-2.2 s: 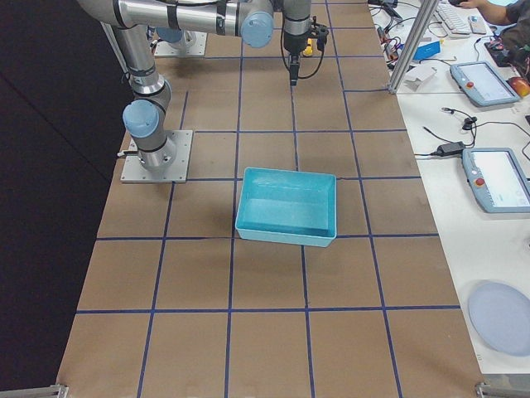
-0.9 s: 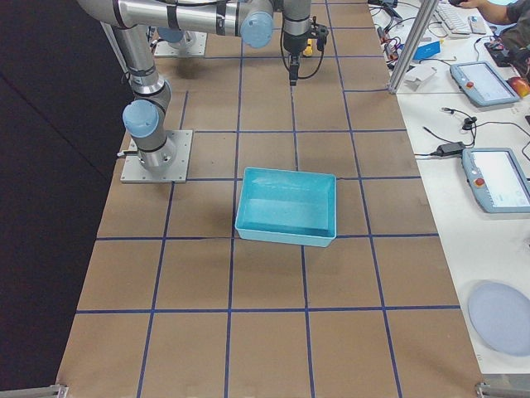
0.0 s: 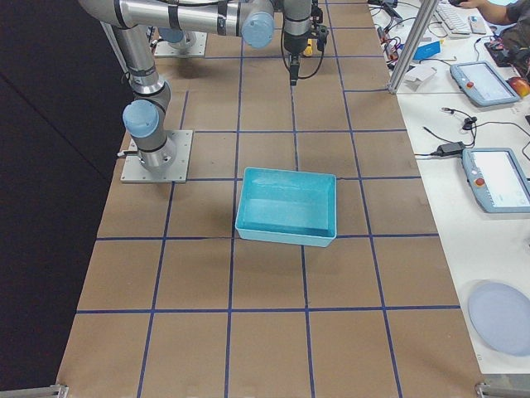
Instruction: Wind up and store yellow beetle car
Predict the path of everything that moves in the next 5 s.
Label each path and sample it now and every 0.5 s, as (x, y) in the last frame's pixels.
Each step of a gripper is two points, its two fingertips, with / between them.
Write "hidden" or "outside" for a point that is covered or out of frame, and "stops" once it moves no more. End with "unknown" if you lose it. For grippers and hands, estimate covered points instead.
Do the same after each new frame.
robot's left gripper: (313, 33)/(296, 35) (314, 38)/(298, 39) (315, 40)/(299, 42) (315, 41)/(300, 43) (315, 42)/(301, 43) (312, 42)/(304, 42) stops

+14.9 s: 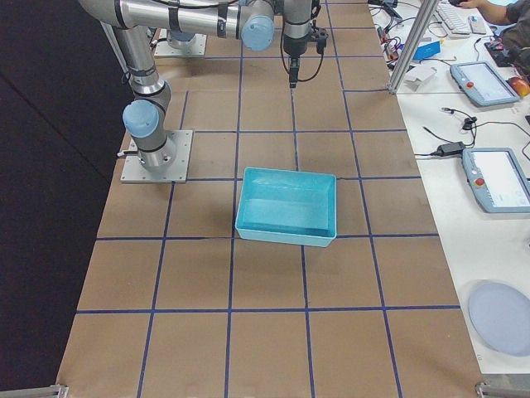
yellow beetle toy car: hidden hidden hidden hidden (309, 95) (313, 139) (315, 162) (316, 172) stops
robot's left gripper: (309, 27)/(302, 27) (310, 25)/(299, 26) (309, 13)/(293, 15) (302, 1)/(289, 7) outside outside stops
robot's right gripper: (293, 70)/(292, 87) (293, 70)/(292, 88) (293, 70)/(292, 87) (293, 70)/(292, 88) (293, 70)/(292, 88) (293, 70)/(292, 88) (293, 70)/(292, 88) (293, 73)/(294, 90) (301, 92)/(308, 110) (311, 109)/(328, 122) (311, 141)/(332, 150)

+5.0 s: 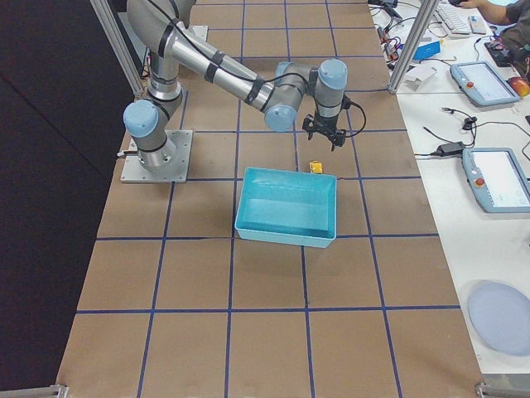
yellow beetle toy car: (316, 172) (316, 172) (316, 172) (316, 173) (316, 173) (316, 173) (322, 165) (328, 158) (331, 154) (312, 172) (297, 188)
robot's right gripper: (311, 138)/(332, 149) (309, 150)/(331, 156) (310, 158)/(332, 164) (307, 164)/(329, 169) (305, 166)/(326, 172) (308, 168)/(322, 172) (315, 165)/(326, 168) (328, 146)/(340, 149) (331, 149)/(342, 156) (314, 170)/(318, 181) (298, 182)/(298, 194)

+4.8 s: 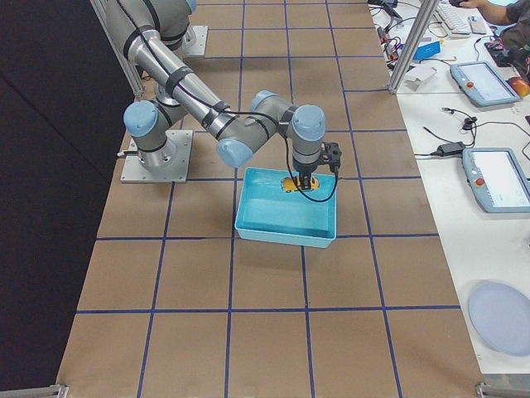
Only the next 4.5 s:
yellow beetle toy car: (300, 184) (292, 194) (285, 204) (279, 210) stops
robot's right gripper: (303, 178)/(304, 190) (293, 189)/(292, 200) (286, 201)/(284, 213) (284, 206)/(282, 217) (283, 204)/(280, 220) (294, 195)/(291, 217) (306, 153)/(301, 175) (307, 105)/(301, 123) (300, 75)/(294, 91) (296, 70)/(291, 85)

